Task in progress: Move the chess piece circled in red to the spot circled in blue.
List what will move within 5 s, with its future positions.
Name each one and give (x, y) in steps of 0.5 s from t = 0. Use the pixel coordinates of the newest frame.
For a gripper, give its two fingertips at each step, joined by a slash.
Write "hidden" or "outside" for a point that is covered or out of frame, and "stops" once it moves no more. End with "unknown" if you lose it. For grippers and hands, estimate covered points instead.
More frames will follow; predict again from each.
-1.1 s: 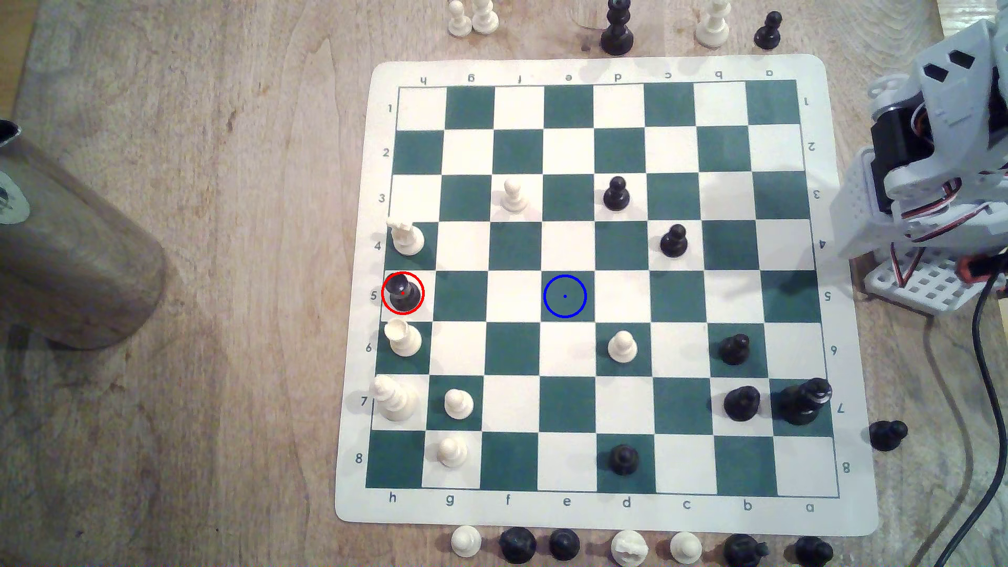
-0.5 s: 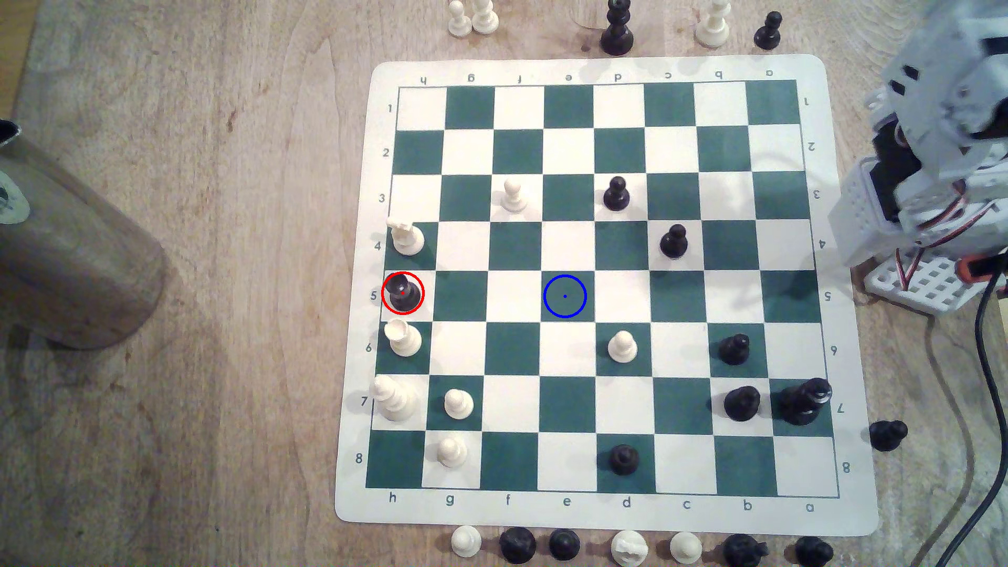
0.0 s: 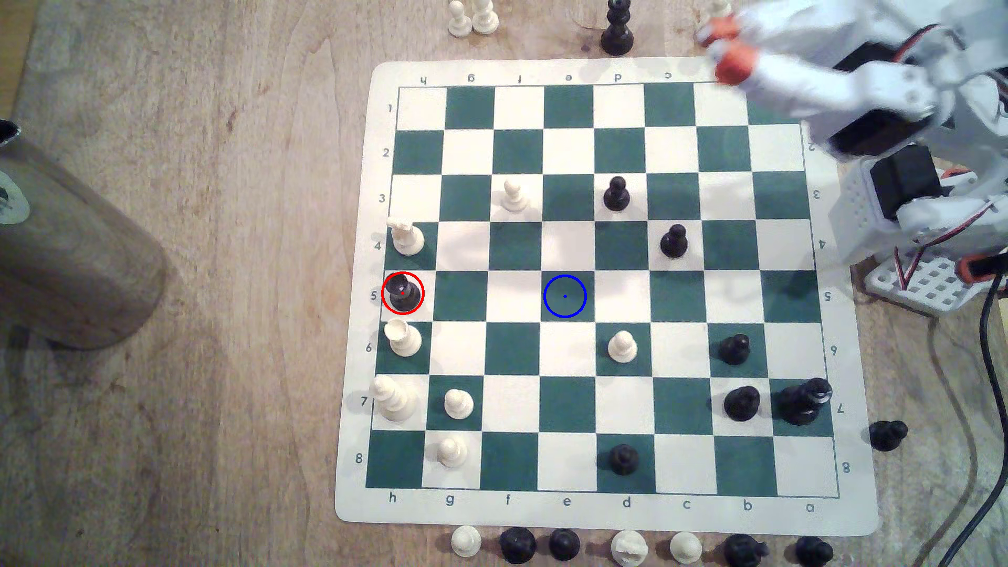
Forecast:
black chess piece: (403, 291) (403, 291) (403, 291) (403, 291) (403, 291) (403, 291) (403, 291) (401, 289) (389, 275) (392, 265) (452, 267)
gripper: (688, 90)/(688, 90) (629, 189)/(629, 189) (492, 231)/(490, 218) (426, 254)/(424, 229) (402, 295)/(401, 270) (393, 291)/(394, 267) (387, 291)/(388, 265) (390, 293)/(390, 268) (391, 296)/(391, 286) (373, 275)/(373, 265) (451, 273)/(450, 262)

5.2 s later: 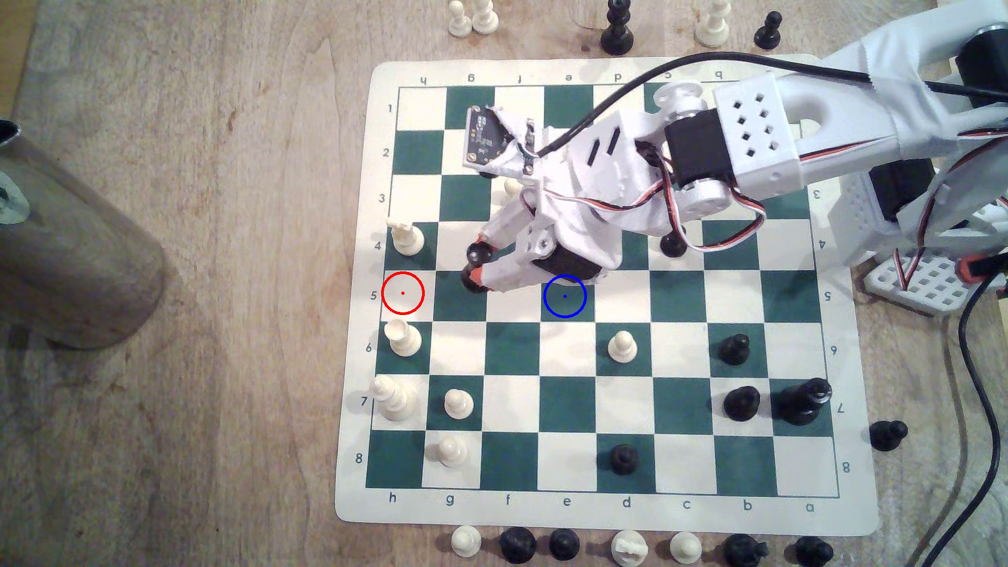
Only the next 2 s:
black chess piece: (476, 268) (503, 266) (523, 274) (542, 283) (560, 293)
gripper: (470, 281)/(469, 271) (494, 282)/(493, 272) (553, 281)/(552, 271) (555, 296)/(554, 287) (559, 305)/(557, 295)

